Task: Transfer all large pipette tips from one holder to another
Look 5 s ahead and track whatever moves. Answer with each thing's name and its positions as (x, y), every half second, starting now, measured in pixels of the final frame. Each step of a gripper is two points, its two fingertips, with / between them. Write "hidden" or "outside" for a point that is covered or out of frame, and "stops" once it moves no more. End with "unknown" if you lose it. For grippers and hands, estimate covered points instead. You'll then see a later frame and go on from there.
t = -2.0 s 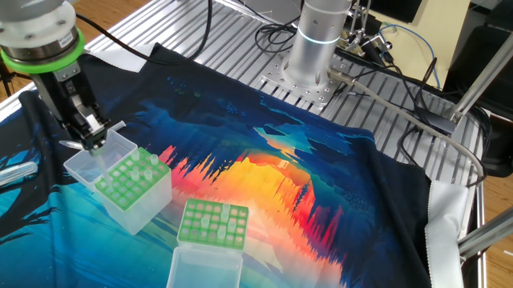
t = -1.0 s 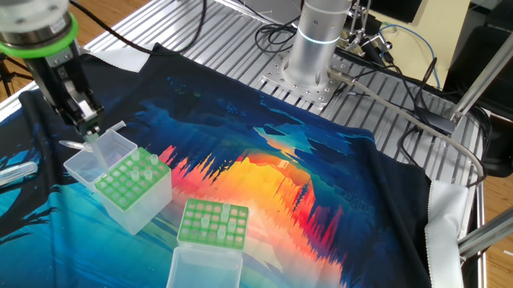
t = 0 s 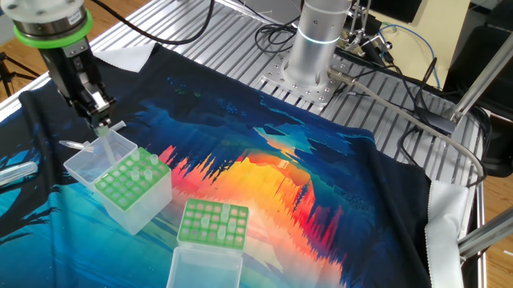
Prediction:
clear large pipette tip: (107, 148) (108, 149) (109, 151) (110, 152) (112, 157) (113, 165) (115, 174) (119, 186) (121, 191) stops
black robot gripper: (96, 130)/(107, 126) (97, 132)/(108, 128) (98, 133)/(109, 129) (99, 135)/(110, 131) (101, 141)/(113, 137) (103, 149)/(115, 145) (106, 154)/(119, 150) (114, 159)/(127, 155) (128, 165)/(140, 161) (155, 177)/(168, 173) (173, 186)/(186, 182)

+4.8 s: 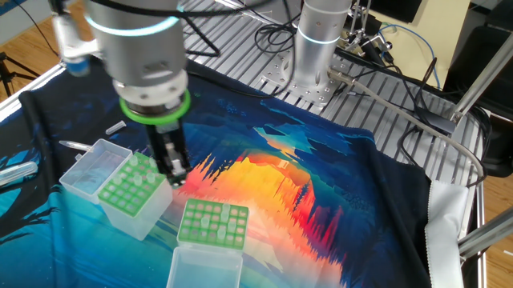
black robot gripper: (172, 186)/(184, 182) (174, 186)/(187, 182) (176, 185)/(190, 181) (176, 185)/(191, 180) (182, 196)/(196, 192) (190, 210)/(203, 206) (200, 221)/(213, 218) (205, 228)/(218, 225) stops

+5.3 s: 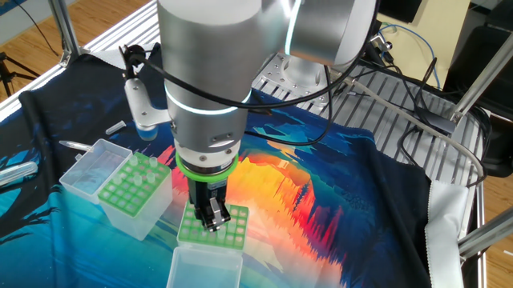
clear large pipette tip: (207, 230) (207, 230) (207, 230) (207, 227) (206, 223) (202, 218) (199, 210) (198, 204) (195, 197) (181, 194) (160, 191)
black robot gripper: (205, 230)/(218, 228) (205, 231)/(218, 228) (206, 227)/(217, 225) (206, 218)/(217, 216) (204, 212)/(215, 211) (199, 205)/(210, 203) (196, 195)/(207, 193) (194, 189)/(205, 187) (191, 182)/(202, 180) (176, 179)/(187, 176) (153, 175)/(164, 171)

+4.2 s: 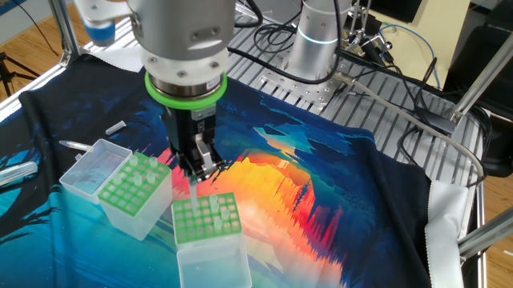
clear large pipette tip: (194, 196) (173, 193) (151, 190) (130, 186) (128, 182) (125, 178) (123, 180) (125, 180) stops
black robot gripper: (190, 181)/(201, 178) (167, 177)/(178, 174) (144, 173)/(155, 169) (121, 170)/(132, 165) (119, 164)/(130, 159) stops

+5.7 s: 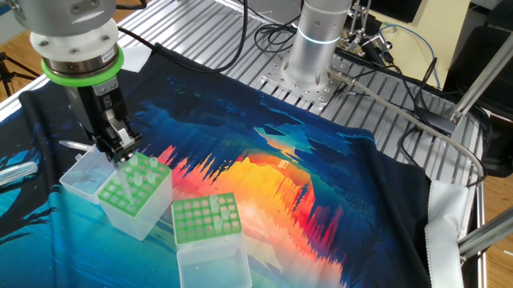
clear large pipette tip: (126, 184) (124, 187) (123, 188) (125, 190) (131, 199) (136, 212) stops
black robot gripper: (115, 165)/(127, 160) (113, 169)/(124, 164) (112, 170)/(123, 165) (116, 173)/(127, 169) (121, 176)/(133, 171) (127, 180)/(141, 174) (147, 187)/(160, 182) (178, 205)/(191, 201) (199, 218)/(212, 214) (208, 225)/(221, 221) (218, 233)/(230, 229)

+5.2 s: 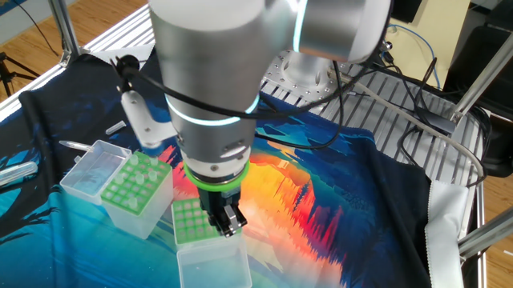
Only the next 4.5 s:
clear large pipette tip: (219, 231) (219, 231) (219, 231) (219, 231) (219, 231) (219, 231) (219, 231) (218, 229) (216, 227) (214, 219)
black robot gripper: (221, 236)/(234, 232) (219, 236)/(232, 233) (217, 235)/(230, 232) (218, 233)/(231, 230) (219, 233)/(232, 230) (219, 233)/(232, 230) (219, 232)/(231, 229) (217, 225)/(228, 223) (213, 218)/(224, 215) (211, 206)/(222, 203)

